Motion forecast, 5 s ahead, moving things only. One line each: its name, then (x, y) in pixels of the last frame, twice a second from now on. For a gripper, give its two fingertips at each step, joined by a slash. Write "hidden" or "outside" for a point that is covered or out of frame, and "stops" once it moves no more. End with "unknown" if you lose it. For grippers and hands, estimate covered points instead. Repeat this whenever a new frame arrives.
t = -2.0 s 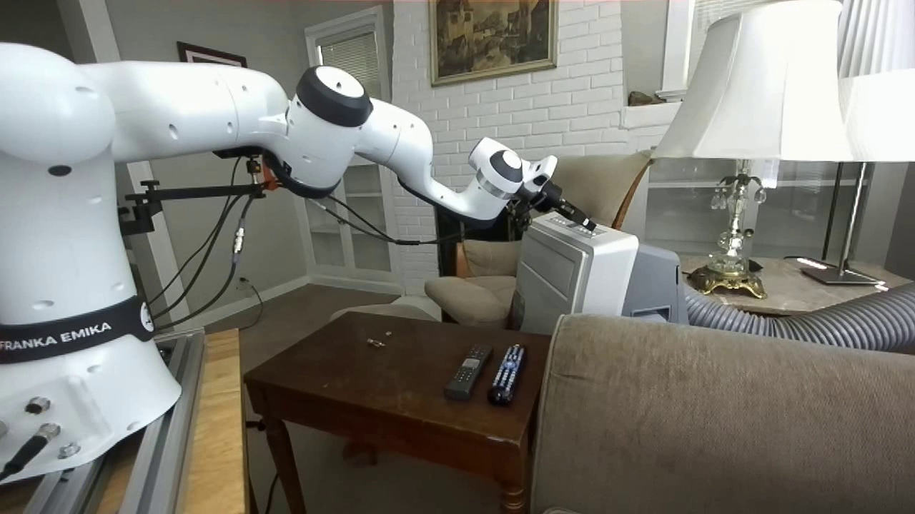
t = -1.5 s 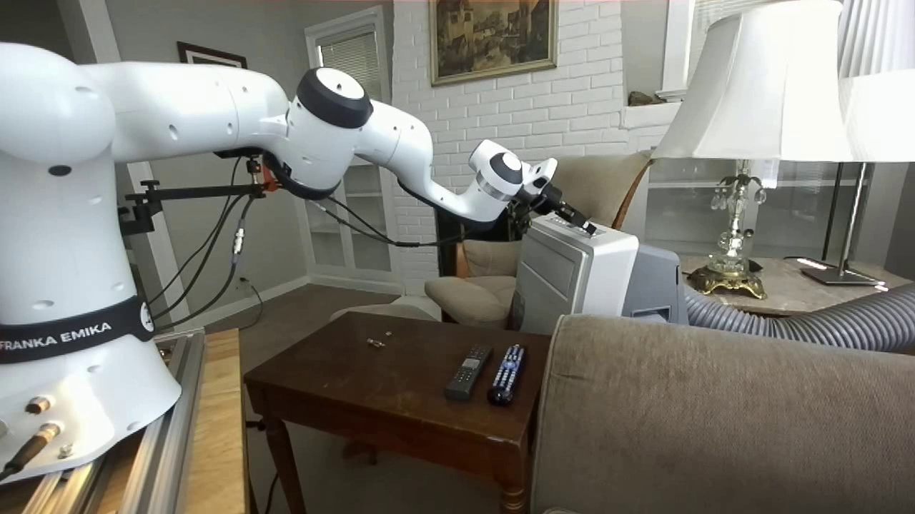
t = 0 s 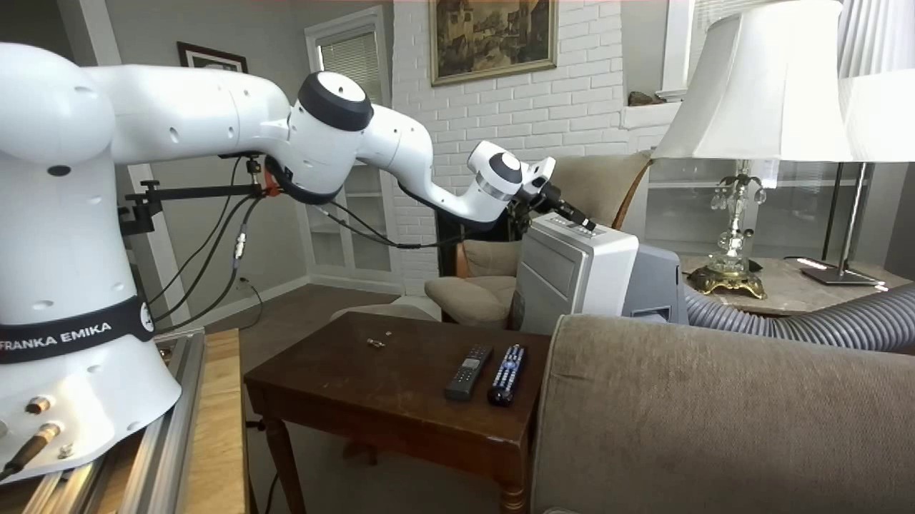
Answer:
gripper: (591, 225)/(591, 225) (592, 227)/(592, 227) (592, 228)/(592, 228) (592, 228)/(592, 228) (589, 198)/(589, 198) (581, 181)/(581, 181) (586, 180)/(586, 180) (574, 190)/(574, 190) (564, 205)/(563, 205) (566, 201)/(556, 202) (585, 173)/(564, 172)

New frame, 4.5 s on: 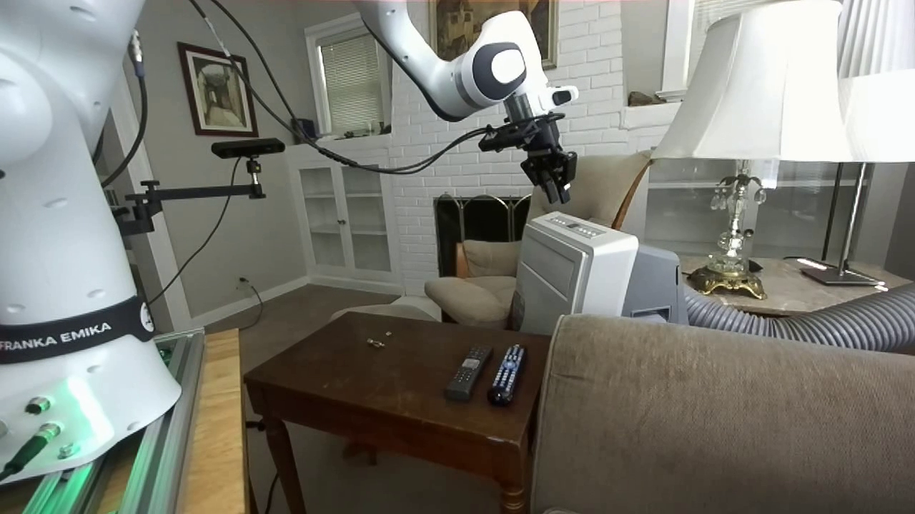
gripper: (566, 200)/(555, 200) (586, 172)/(565, 170) (576, 179)/(563, 178) (586, 166)/(569, 167) (580, 179)/(555, 180) (587, 205)/(554, 207) (557, 239)/(522, 238) (546, 218)/(512, 218) (543, 214)/(509, 214) (524, 258)/(487, 257) (499, 313)/(457, 308)

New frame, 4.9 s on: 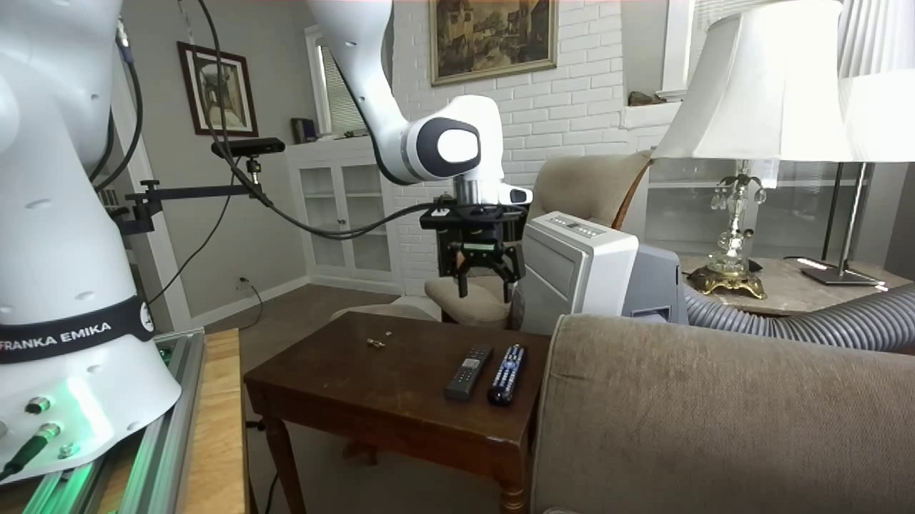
dark grey remote control: (467, 371) (467, 371) (467, 371) (467, 371) (467, 371) (467, 371) (467, 371) (467, 371) (467, 371) (467, 365) (496, 328)
gripper: (508, 300)/(466, 296) (477, 339)/(436, 335) (465, 355)/(425, 355) (472, 360)/(435, 361) (479, 356)/(446, 353) (504, 354)/(470, 350) (497, 361)/(462, 356) (490, 371)/(455, 364) (483, 377)/(459, 372) (480, 371)/(460, 368) (511, 331)/(490, 329)

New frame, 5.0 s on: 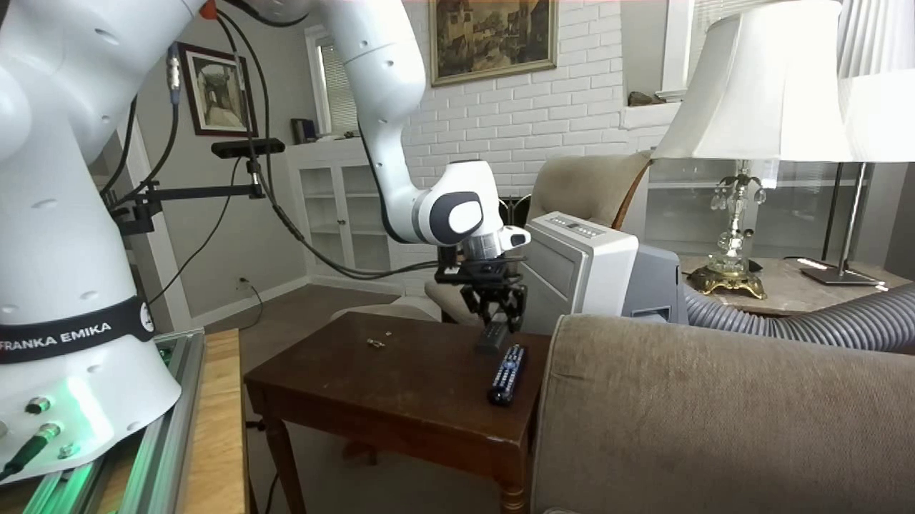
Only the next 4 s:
dark grey remote control: (496, 328) (552, 289) (570, 281) (611, 275) (646, 280) (659, 301) (657, 320) (656, 328) (658, 331)
gripper: (511, 331)/(490, 329) (573, 288)/(550, 288) (591, 278)/(568, 279) (625, 276)/(598, 278) (673, 275)/(642, 278) (686, 311)/(654, 311) (675, 331)/(644, 327) (677, 337)/(641, 332) (699, 287)/(646, 285)

